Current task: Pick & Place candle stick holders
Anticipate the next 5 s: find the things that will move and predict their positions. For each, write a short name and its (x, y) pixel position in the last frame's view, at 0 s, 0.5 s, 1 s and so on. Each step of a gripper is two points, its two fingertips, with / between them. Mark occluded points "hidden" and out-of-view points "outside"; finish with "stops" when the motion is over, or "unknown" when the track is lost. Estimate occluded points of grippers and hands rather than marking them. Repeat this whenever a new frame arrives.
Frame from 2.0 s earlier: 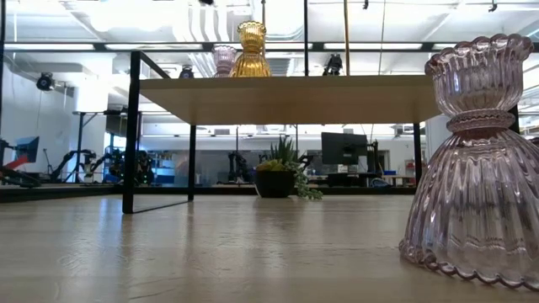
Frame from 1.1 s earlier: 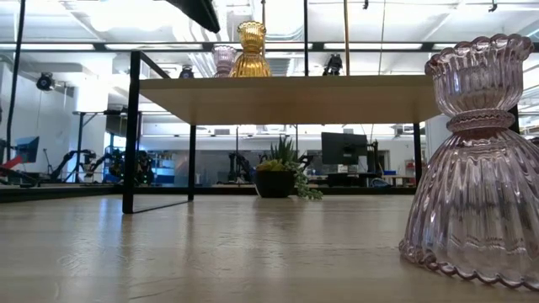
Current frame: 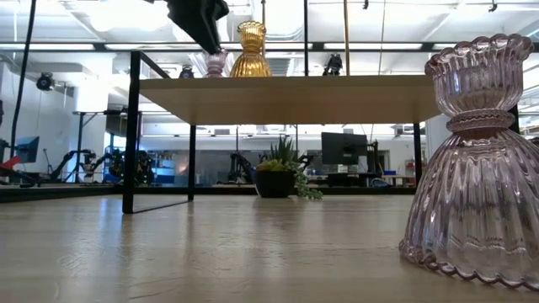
robot's left gripper: (217, 40)/(214, 39) (219, 23)/(215, 21) outside outside outside (250, 11)/(244, 9) outside outside outside outside outside

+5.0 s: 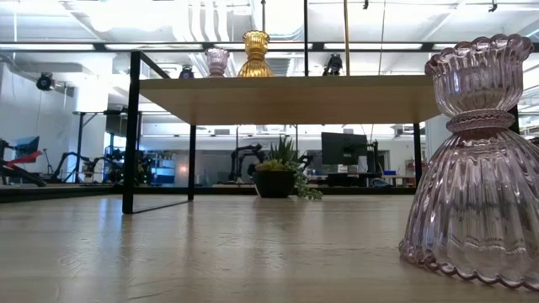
pink glass candlestick holder: hidden hidden hidden hidden hidden hidden hidden hidden hidden (118, 35) (198, 30)

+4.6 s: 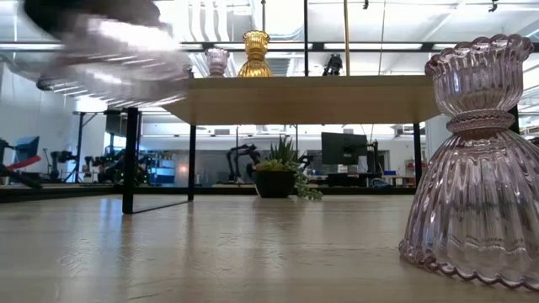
pink glass candlestick holder: (118, 35) (218, 29) (300, 27) (307, 38) (311, 46) stops
robot's left gripper: outside outside (305, 4)/outside (312, 27)/(326, 18) (310, 37)/(324, 30) (311, 43)/(324, 36) (309, 45)/(327, 35) (311, 40)/(328, 30) (307, 41)/(332, 27) (310, 26)/(336, 10) (305, 16)/outside

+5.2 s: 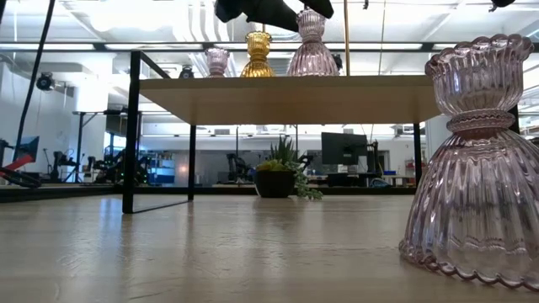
robot's left gripper: (304, 14)/outside outside outside outside outside outside (182, 3)/outside stops

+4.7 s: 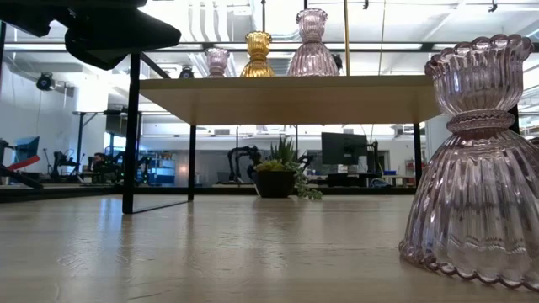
amber glass candlestick holder: hidden hidden hidden hidden hidden hidden hidden (454, 2) (395, 30) (378, 43) (370, 49)
robot's right gripper: outside outside outside outside outside outside outside outside (381, 13)/(380, 22) (366, 41)/(367, 47) (358, 45)/(358, 51)

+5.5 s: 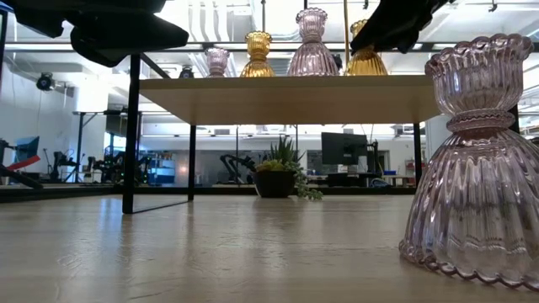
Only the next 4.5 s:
robot's right gripper: (353, 47)/(353, 54) (350, 52)/(350, 59) (346, 57)/(347, 63) (347, 57)/(349, 65) (346, 53)/(348, 65) (345, 50)/(348, 66) (348, 12)/(348, 33) outside outside outside

